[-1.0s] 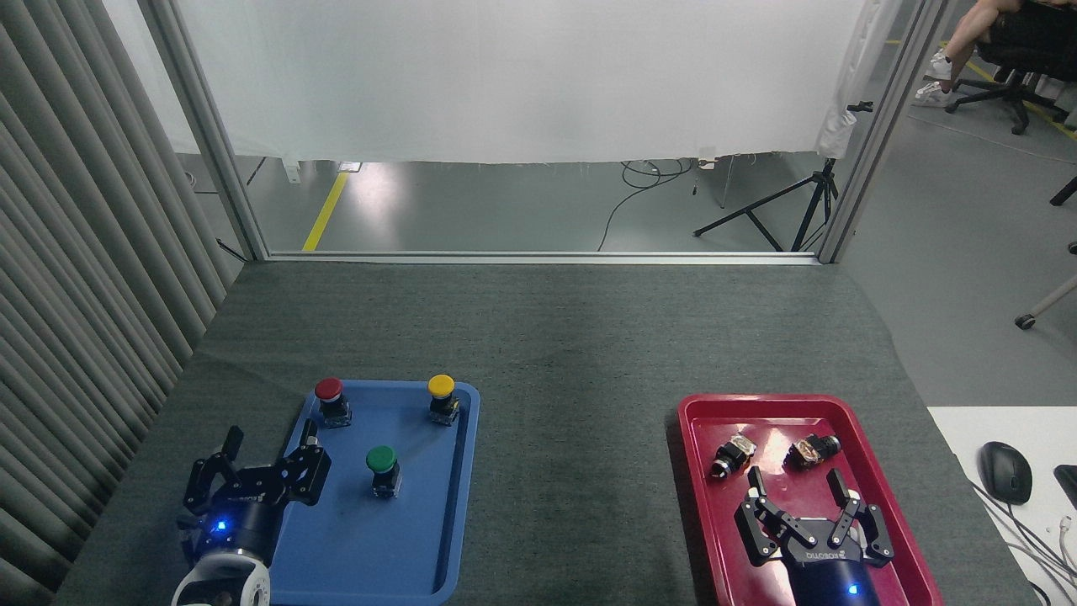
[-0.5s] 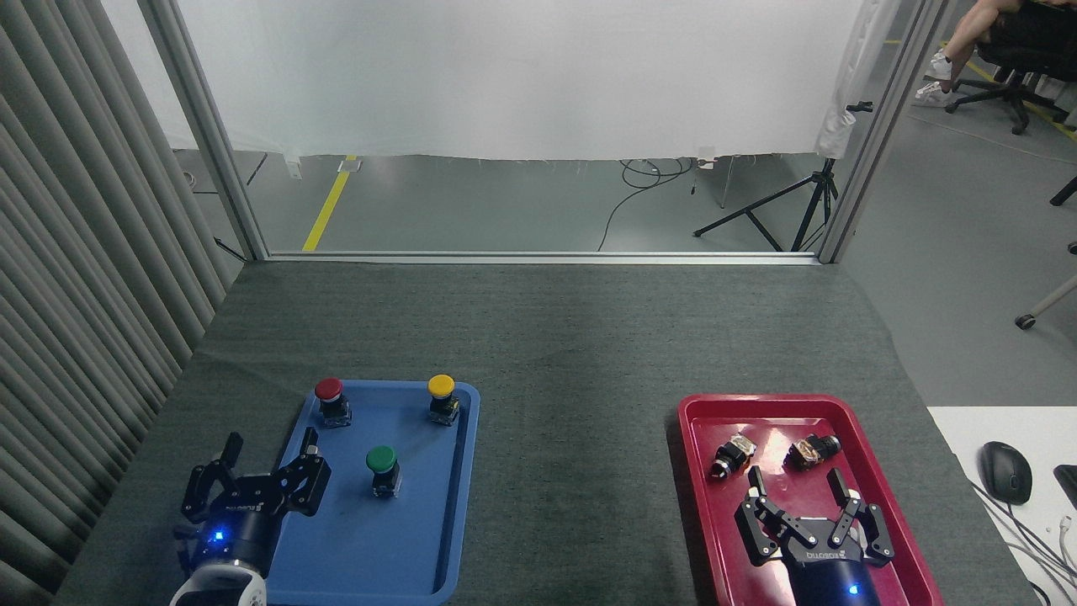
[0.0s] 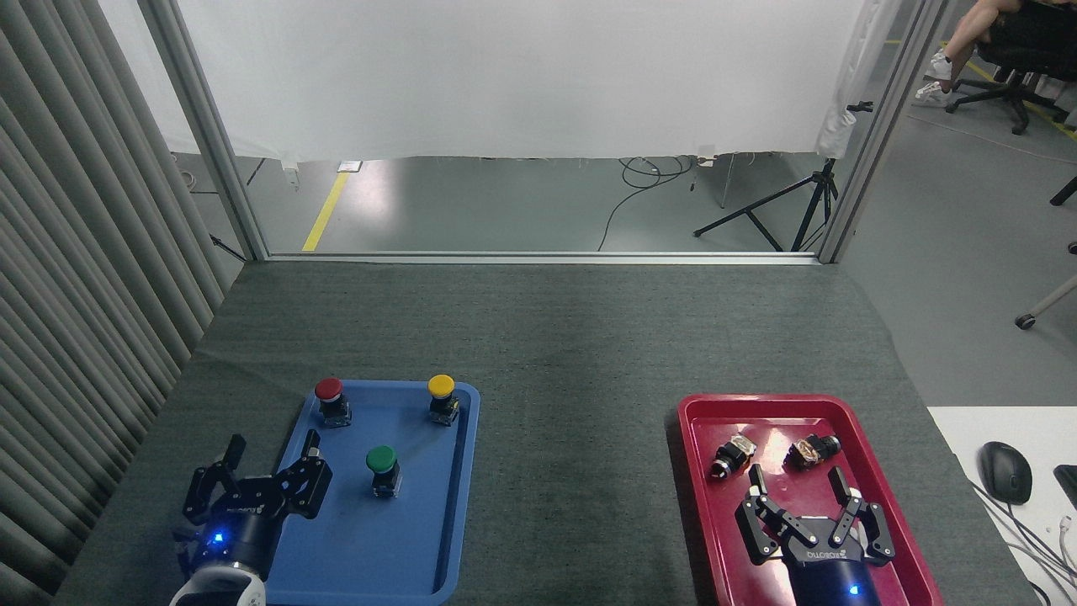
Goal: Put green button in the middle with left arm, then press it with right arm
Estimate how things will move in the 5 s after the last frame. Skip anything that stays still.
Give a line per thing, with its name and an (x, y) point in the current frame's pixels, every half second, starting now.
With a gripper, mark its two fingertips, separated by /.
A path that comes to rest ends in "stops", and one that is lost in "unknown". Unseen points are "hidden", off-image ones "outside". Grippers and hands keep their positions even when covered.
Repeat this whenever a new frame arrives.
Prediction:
green push button: (384, 471) (384, 471) (384, 471) (384, 471) (384, 471) (384, 471) (384, 471) (384, 471) (425, 450) (508, 458) (558, 480)
robot's left gripper: (240, 430)/(308, 425) (243, 426)/(311, 422) (250, 431)/(318, 428) (257, 435)/(324, 434) (260, 435)/(327, 434) (321, 444)/(383, 456) (355, 471)/(414, 476) (368, 466)/(403, 467) (414, 447)/(414, 447) (565, 446)/(565, 446) (547, 462)/(583, 488)

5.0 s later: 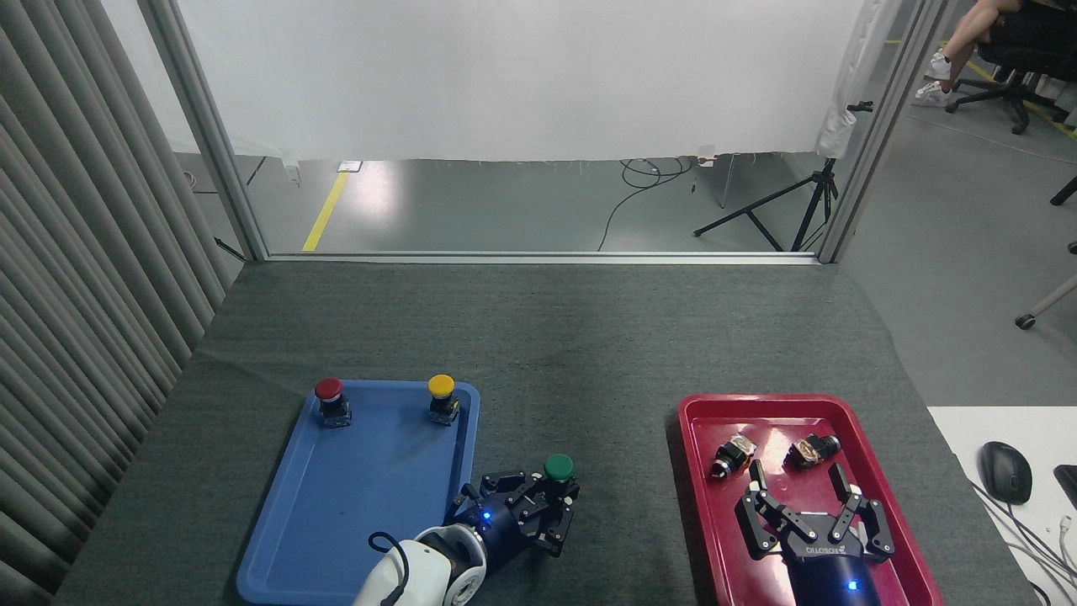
robot's left gripper: (542, 461)/(587, 494) (519, 449)/(570, 488) (290, 432)/(358, 433) (247, 433)/(318, 435) (237, 429)/(310, 430) (202, 435)/(274, 435) (206, 446)/(276, 446) (207, 453)/(277, 451) (202, 451)/(273, 448) (200, 460)/(270, 455) (208, 468)/(277, 461)
robot's right gripper: (829, 464)/(756, 463) (829, 463)/(756, 462) (827, 463)/(754, 461) (827, 464)/(754, 463) (829, 465)/(756, 463) (794, 445)/(737, 444) (633, 431)/(628, 432) (553, 448)/(549, 450) (548, 464)/(543, 466) (625, 416)/(559, 428) (791, 410)/(724, 412)

